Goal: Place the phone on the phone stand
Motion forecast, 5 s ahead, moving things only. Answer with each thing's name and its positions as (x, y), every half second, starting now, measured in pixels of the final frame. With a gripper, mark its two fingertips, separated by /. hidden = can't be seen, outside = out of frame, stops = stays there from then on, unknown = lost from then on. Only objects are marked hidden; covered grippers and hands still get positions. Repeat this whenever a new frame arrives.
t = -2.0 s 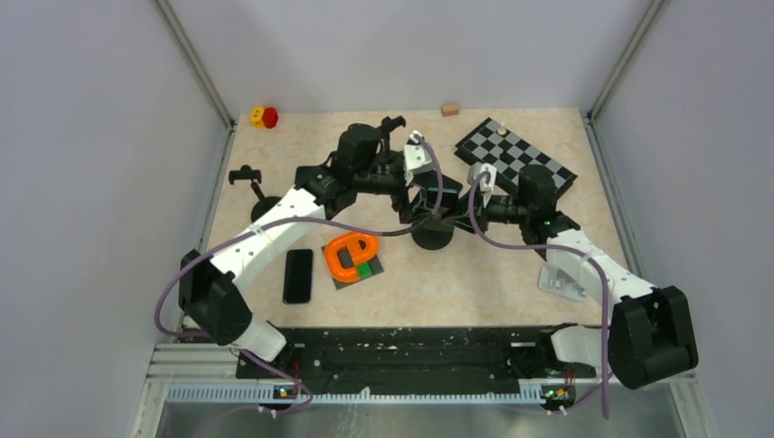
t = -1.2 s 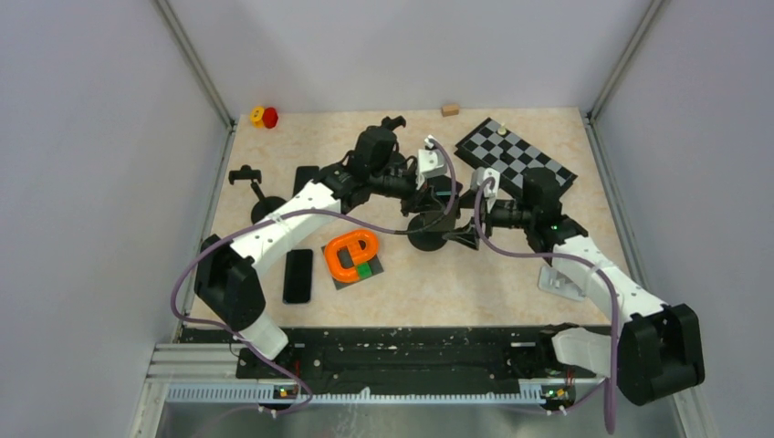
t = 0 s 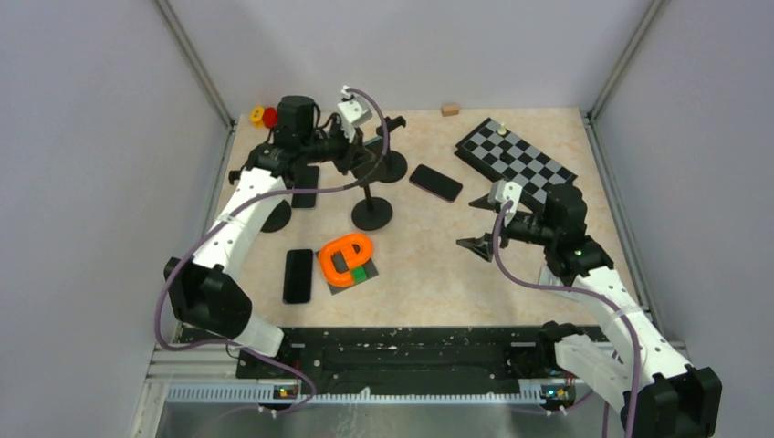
black phone stand with round base: (370, 192) (347, 142) (342, 146) stops
dark phone with teal edge: (368, 157) (344, 107) (345, 116) (339, 119) (340, 121) (343, 123) stops
left gripper: (365, 165)/(373, 150) (340, 118)/(346, 103) (342, 123)/(348, 109) (334, 125)/(340, 111) (333, 126)/(339, 110) (333, 128)/(341, 109) (332, 133)/(342, 110) (324, 147)/(336, 119) (320, 189)/(341, 164) (312, 227)/(335, 201) (313, 227)/(331, 201)
right gripper: (457, 242)/(469, 203) (457, 241)/(470, 203) (460, 238)/(474, 202) (460, 239)/(474, 202) (460, 240)/(474, 202) (460, 240)/(474, 202) (460, 240)/(474, 202) (461, 235)/(478, 197) (461, 233)/(480, 197) (467, 228)/(489, 197) (478, 219)/(500, 205)

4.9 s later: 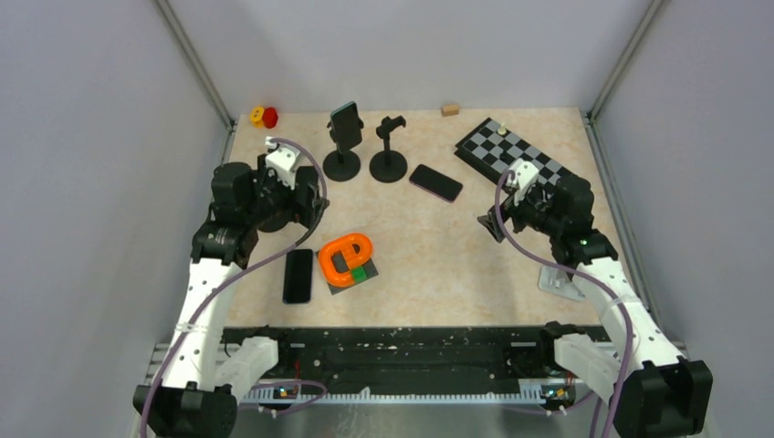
black phone stand with round base: (388, 152) (388, 152) (388, 152) (388, 152) (388, 152) (388, 152) (386, 173) (391, 197) (401, 215) (410, 231) (410, 232)
left gripper: (311, 229)/(329, 202) (329, 218)/(347, 197) (375, 180)/(393, 161) (387, 152)/(403, 129) (387, 146)/(403, 125) (386, 144)/(399, 127) (384, 155)/(395, 142) (386, 176)/(398, 163) (391, 199)/(404, 184) (394, 222)/(409, 205) (390, 238)/(412, 218)

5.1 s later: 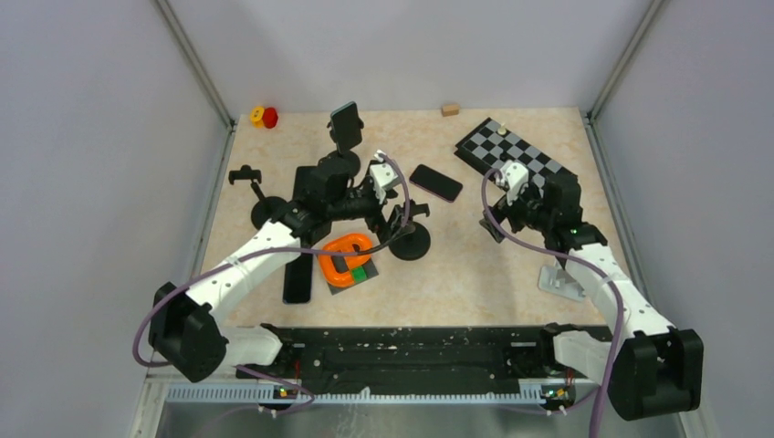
left gripper: (389, 241)/(414, 221) (381, 223)/(400, 194) (370, 211)/(389, 184) (365, 207)/(383, 180) (365, 207)/(382, 180) (365, 207)/(382, 180) (365, 207)/(382, 180) (365, 207)/(382, 180) (365, 207)/(382, 180) (365, 201)/(382, 174) (368, 182)/(385, 159)
right gripper: (479, 221)/(497, 205) (473, 202)/(486, 183) (452, 190)/(461, 170) (436, 188)/(445, 168) (432, 191)/(441, 171) (431, 192)/(441, 172) (431, 192)/(440, 173) (431, 192)/(440, 173) (431, 192)/(440, 173) (435, 194)/(445, 175) (445, 191)/(456, 171)

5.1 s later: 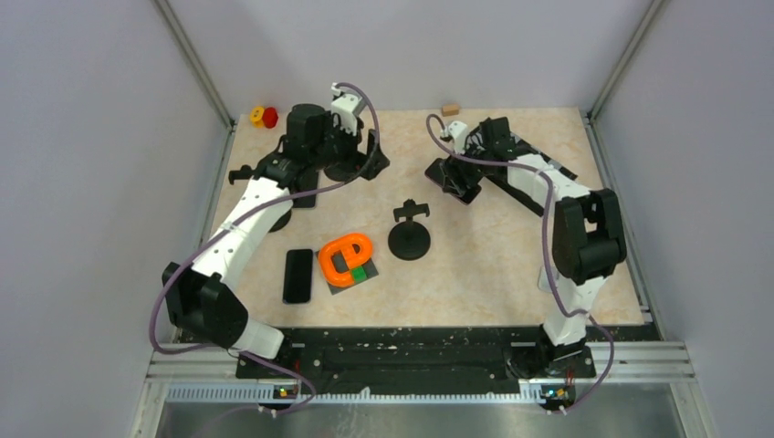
black phone with purple edge: (452, 180) (452, 165) (450, 159) (449, 163) (447, 165) (444, 166) (446, 175) stops
left gripper: (369, 178)/(386, 156) (397, 160)/(410, 141) (426, 151)/(435, 138) (432, 154)/(441, 144) (433, 155)/(441, 146) (433, 155)/(440, 147) (435, 164)/(442, 157) (440, 174)/(446, 167) stops
right gripper: (447, 190)/(458, 171) (446, 176)/(460, 158) (443, 171)/(459, 154) (441, 175)/(459, 159) (442, 180)/(460, 160) (445, 188)/(462, 154) (452, 197)/(466, 167) (447, 196)/(462, 177) (443, 192)/(457, 180) stops

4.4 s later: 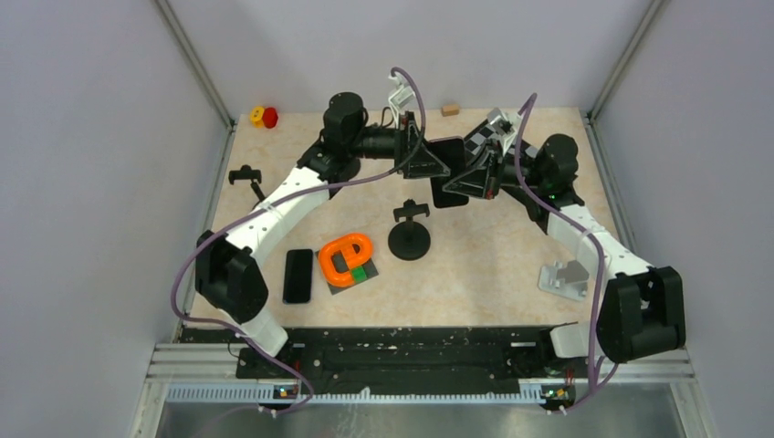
black phone with purple edge: (449, 172) (448, 176) (447, 179) (446, 183) (445, 187) (444, 190) (444, 194) (443, 198) (442, 202) (441, 205) (440, 209)
left gripper: (443, 174)/(449, 167) (441, 178)/(448, 171) (440, 183)/(447, 175) (439, 187)/(445, 179) (438, 191)/(444, 183) (436, 196)/(443, 187) (435, 200)/(442, 191) (434, 204)/(441, 195) (432, 208)/(440, 198) (431, 213)/(439, 202) (430, 217)/(438, 206)
right gripper: (443, 189)/(456, 178) (443, 191)/(455, 180) (443, 193)/(455, 181) (443, 194)/(454, 183) (443, 196)/(453, 185) (443, 198)/(453, 186) (443, 200)/(452, 188) (443, 202)/(451, 190) stops

